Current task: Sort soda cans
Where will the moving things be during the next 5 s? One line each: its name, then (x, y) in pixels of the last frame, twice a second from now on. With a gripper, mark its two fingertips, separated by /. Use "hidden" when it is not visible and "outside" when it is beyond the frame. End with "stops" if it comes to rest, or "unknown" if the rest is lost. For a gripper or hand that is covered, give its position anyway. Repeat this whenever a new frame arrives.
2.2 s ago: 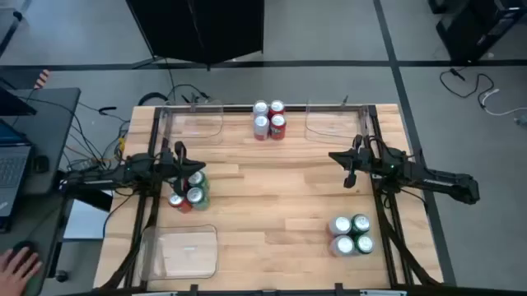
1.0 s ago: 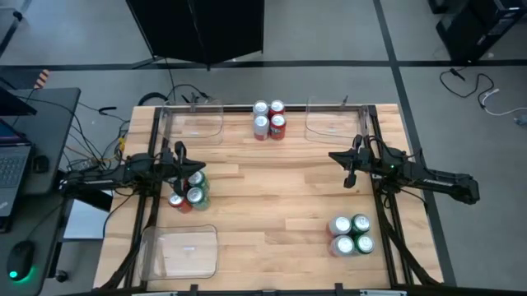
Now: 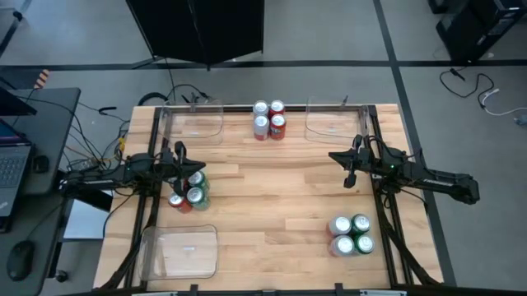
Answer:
robot's left gripper: (206, 165)/(206, 165) (205, 163)/(205, 163) (207, 160)/(207, 161) (215, 160)/(215, 161) (228, 145)/(229, 145) (247, 131)/(248, 131) (261, 127)/(263, 134) (254, 116)/(261, 129) (255, 116)/(263, 129) (256, 118)/(262, 128) (259, 118)/(260, 119)

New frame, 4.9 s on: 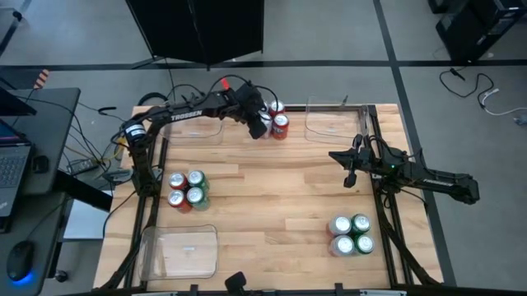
silver soda can: (264, 127) (265, 126) (265, 126) (265, 126) (265, 126) (265, 126) (265, 126) (266, 126) (268, 128) (272, 131) (266, 142)
robot's left gripper: (259, 118)/(260, 120) (260, 128)/(260, 129) (267, 121)/(267, 121) (267, 123)/(267, 124) (264, 117)/(268, 126) (258, 111)/(266, 122) (258, 114)/(265, 124) (259, 117)/(266, 127) (266, 118)/(273, 128) (268, 123)/(274, 133) (260, 135)/(264, 145)

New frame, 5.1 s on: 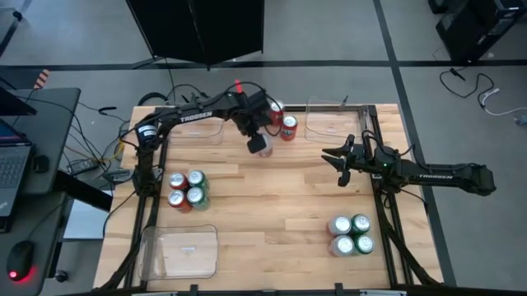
silver soda can: (264, 145) (272, 149) (280, 156) (289, 159) (297, 162) hidden hidden hidden (253, 186) (250, 180) (249, 176)
robot's left gripper: (255, 136)/(259, 146) (258, 136)/(261, 146) (257, 147)/(257, 149) (267, 161)/(267, 161) (255, 154)/(255, 154) (239, 158)/(239, 158) (240, 156)/(240, 156) (236, 153)/(236, 153) (230, 151)/(230, 151) (229, 156)/(229, 156) (229, 162)/(229, 162)
robot's right gripper: (321, 156)/(322, 151) (321, 156)/(322, 151) (320, 162)/(320, 157) (307, 167)/(307, 166) (299, 177)/(296, 161) (312, 177)/(303, 164) (292, 188)/(288, 175) (267, 194)/(265, 181) (250, 188)/(250, 174) (247, 186)/(249, 173) (248, 183)/(250, 170)

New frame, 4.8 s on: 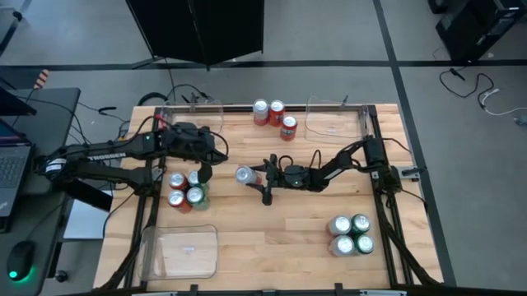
silver soda can: (249, 176) (250, 176) (250, 177) (251, 177) (251, 178) (251, 179) (251, 179) (251, 179) (252, 180) (253, 179) (244, 159)
robot's left gripper: (228, 159)/(228, 159) (232, 166)/(232, 166) (243, 173)/(243, 174) (251, 174)/(251, 174) (251, 175)/(251, 176) (251, 174)/(251, 182) (250, 168)/(252, 183) (249, 164)/(253, 181) (250, 167)/(253, 183) (254, 169)/(257, 184) (243, 151)/(248, 163)
robot's right gripper: (247, 183)/(250, 170) (249, 185)/(251, 171) (251, 186)/(254, 171) (252, 186)/(256, 171) (253, 188)/(257, 170) (251, 187)/(255, 169) (253, 186)/(256, 167) (257, 185)/(260, 166) stops

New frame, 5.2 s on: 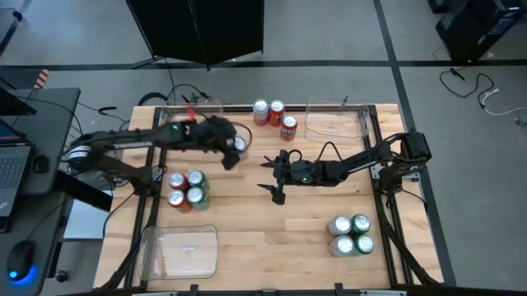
silver soda can: (238, 146) (199, 124) (184, 113) (186, 110) (187, 115) (185, 116) (185, 116) (185, 113) (192, 113) (199, 113) (202, 113)
clear plastic bin: (194, 123) (194, 123) (194, 123) (194, 123) (194, 123) (194, 123) (194, 123) (194, 122) (199, 122) (204, 122) (207, 122)
robot's left gripper: (234, 136)/(241, 147) (186, 105)/(198, 112) (175, 104)/(187, 109) (179, 99)/(191, 103) (180, 105)/(192, 108) (177, 104)/(193, 110) (177, 104)/(192, 110) (177, 99)/(192, 105) (181, 101)/(193, 104) (198, 105)/(208, 107) (192, 104)/(204, 108)

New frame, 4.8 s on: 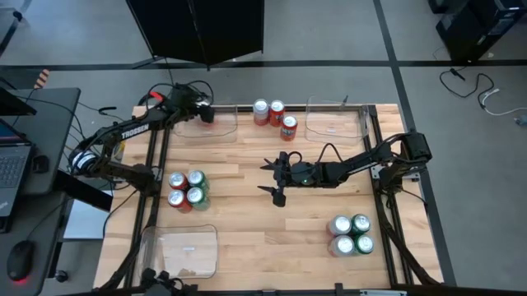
robot's left gripper: (197, 104)/(208, 107) (189, 103)/(206, 109) (187, 94)/(205, 101) (220, 112)/(226, 118) (219, 120)/(219, 120) (211, 122)/(211, 122) (204, 121)/(204, 121) (209, 121)/(209, 121) (207, 117)/(207, 117) (200, 117)/(200, 117) (208, 114)/(208, 114)
robot's right gripper: (258, 187)/(260, 170) (258, 187)/(261, 170) (258, 187)/(261, 170) (258, 185)/(260, 170) (258, 178)/(260, 170) (259, 177)/(260, 170) (259, 177)/(260, 170) (259, 177)/(260, 170) (258, 177)/(260, 170) (259, 177)/(260, 170) (269, 164)/(272, 154)

